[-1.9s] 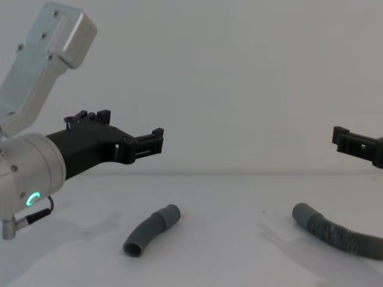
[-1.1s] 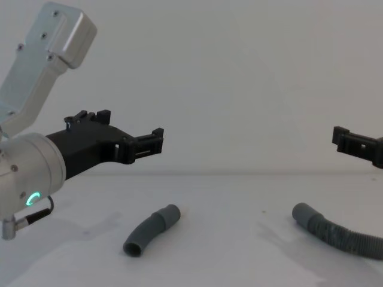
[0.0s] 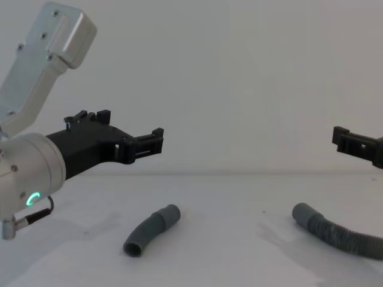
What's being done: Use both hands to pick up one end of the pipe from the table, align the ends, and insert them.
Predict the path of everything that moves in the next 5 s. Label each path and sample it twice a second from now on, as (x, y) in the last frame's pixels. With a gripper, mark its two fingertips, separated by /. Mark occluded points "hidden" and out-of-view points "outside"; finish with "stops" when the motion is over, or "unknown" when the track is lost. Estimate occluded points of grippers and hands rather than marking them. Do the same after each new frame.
left gripper: (160, 140)/(105, 119) (161, 138)/(107, 117) (161, 136)/(109, 115) (166, 137)/(116, 120) (172, 139)/(126, 128) (181, 162)/(138, 154) (187, 191)/(146, 183) (171, 218)/(133, 207) (157, 223)/(123, 211) (165, 216)/(130, 205) (172, 222)/(136, 211)
right gripper: (336, 136)/(382, 118) (334, 136)/(382, 117) (332, 135)/(382, 116) (325, 145)/(376, 126) (315, 162)/(364, 142) (310, 180)/(356, 161) (307, 198)/(351, 179) (308, 212)/(351, 193) (312, 221)/(356, 204) (316, 230)/(359, 212) (318, 236)/(360, 218)

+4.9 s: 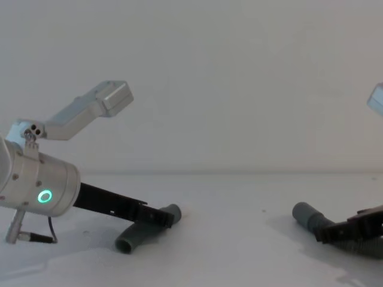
left gripper: (171, 221)/(135, 210) (174, 228)/(139, 215) (176, 233)/(142, 219) (175, 233)/(144, 221) (173, 233)/(146, 222) (176, 235)/(146, 222) (177, 235)/(145, 221) (172, 233)/(146, 222) (170, 233)/(148, 223) (168, 232)/(150, 224) (166, 232)/(151, 225)
right gripper: (318, 236)/(360, 218) (317, 237)/(360, 220) (320, 237)/(356, 223) (329, 234)/(349, 225) (336, 232)/(344, 226) stops

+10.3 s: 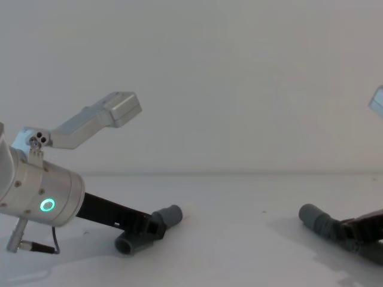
short gray pipe with white connector: (150, 227) (150, 227) (150, 227) (150, 227) (150, 227) (161, 196) (167, 174) (170, 158) (176, 143) (184, 128) (202, 109)
long gray corrugated hose: (345, 238) (345, 238) (345, 238) (345, 238) (345, 238) (346, 214) (345, 183) (344, 148) (341, 129) (339, 114) (341, 113)
left gripper: (163, 231)/(153, 225) (163, 231)/(153, 225) (163, 231)/(153, 225) (163, 231)/(153, 225) (163, 231)/(153, 225) (172, 203)/(163, 194) (176, 182)/(167, 170) (176, 167)/(168, 152) (179, 152)/(173, 135) (184, 136)/(182, 118) (203, 118)/(202, 99)
right gripper: (336, 232)/(344, 226) (336, 232)/(344, 226) (336, 232)/(344, 226) (336, 232)/(344, 226) (336, 232)/(344, 226) (338, 209)/(345, 202) (340, 180)/(347, 172) (342, 147)/(349, 138) (341, 129)/(347, 120) (340, 116)/(346, 105) (346, 117)/(350, 106)

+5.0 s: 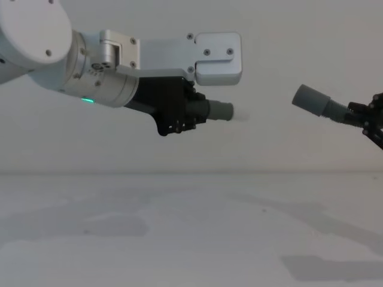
short gray pipe with white connector: (202, 109) (209, 105) (211, 105) stops
long gray corrugated hose: (341, 113) (342, 112) (331, 111) (321, 110) (316, 109) (320, 108) (320, 109) (317, 109) (315, 109) (313, 109) (312, 108)
left gripper: (203, 118)/(202, 99) (212, 114)/(212, 94) (214, 114)/(213, 94) stops
right gripper: (346, 117)/(350, 106) (348, 116)/(351, 106) (332, 115)/(334, 105) (316, 114)/(318, 104) (310, 113)/(310, 105) (315, 113)/(315, 104) (314, 114)/(314, 105) (310, 114)/(311, 106) (307, 115)/(308, 106) (305, 114)/(305, 105) (303, 113)/(304, 104)

